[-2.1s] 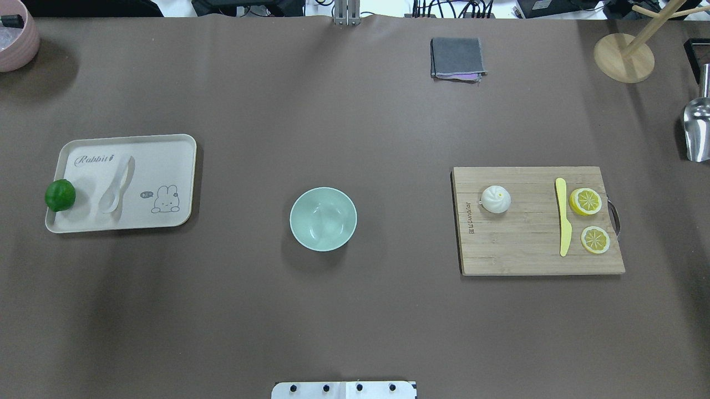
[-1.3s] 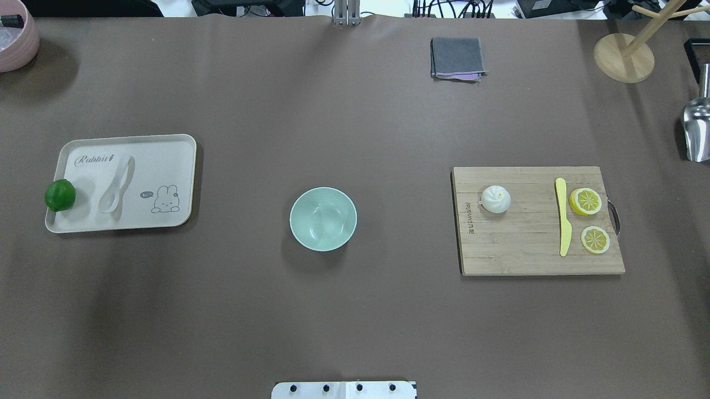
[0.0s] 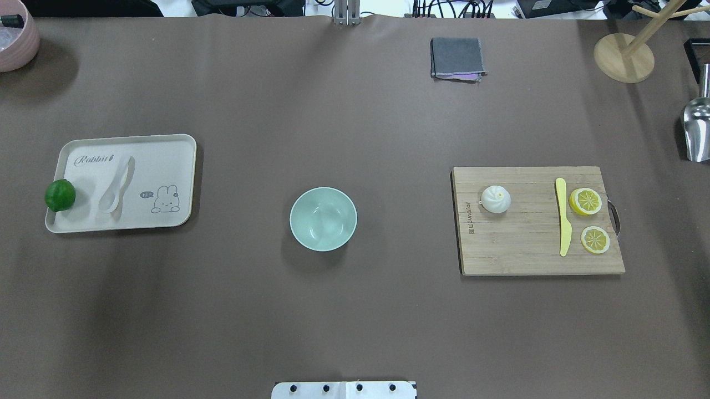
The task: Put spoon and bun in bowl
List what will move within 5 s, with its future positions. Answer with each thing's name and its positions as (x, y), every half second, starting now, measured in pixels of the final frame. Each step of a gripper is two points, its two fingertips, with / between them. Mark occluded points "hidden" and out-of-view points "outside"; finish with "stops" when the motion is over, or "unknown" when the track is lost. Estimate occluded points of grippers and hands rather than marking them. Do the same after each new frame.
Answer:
white ceramic spoon: (114, 188) (114, 188) (114, 188) (114, 188) (114, 188) (114, 188) (116, 188) (131, 183) (147, 179) (217, 189) (305, 205)
robot's left gripper: outside outside outside outside/(29, 150) (47, 156)/(87, 161) (83, 169)/(118, 175) (108, 176)/(136, 182) (118, 175)/(131, 178) (157, 163)/(159, 164) (250, 166)/(253, 166) (310, 182)/(312, 182)
robot's right gripper: outside outside outside (703, 171)/outside (626, 165)/(661, 158) (570, 177)/(606, 167) (554, 186)/(589, 175) (550, 186)/(584, 175) (540, 182)/(576, 173) (505, 190)/(542, 182) (491, 193)/(527, 185)

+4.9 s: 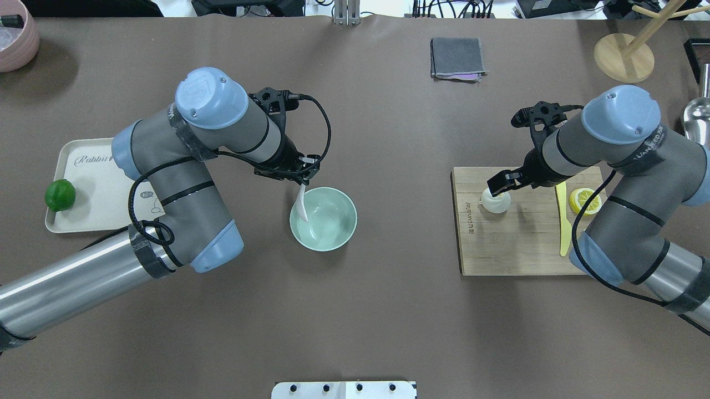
white ceramic spoon: (302, 204) (315, 209) (321, 215) stops
white steamed bun: (496, 199) (496, 199) (496, 199) (483, 197) (420, 187) (352, 202) (327, 215) (336, 224) stops
robot's left gripper: (303, 180)/(305, 180) (317, 186)/(320, 186) (297, 178)/(328, 176) (266, 156)/(305, 152) (171, 132)/(208, 132) (89, 129)/(124, 134) (84, 130)/(120, 134) (55, 118)/(91, 124) outside/(5, 128) outside outside
robot's right gripper: (493, 192)/(529, 184) (489, 197)/(523, 189) (488, 201)/(514, 195) (492, 199)/(496, 198) (425, 187)/(430, 186) (342, 200)/(346, 200) (321, 207)/(336, 206) (397, 194)/(437, 194) (565, 149)/(605, 142) (708, 149)/outside outside

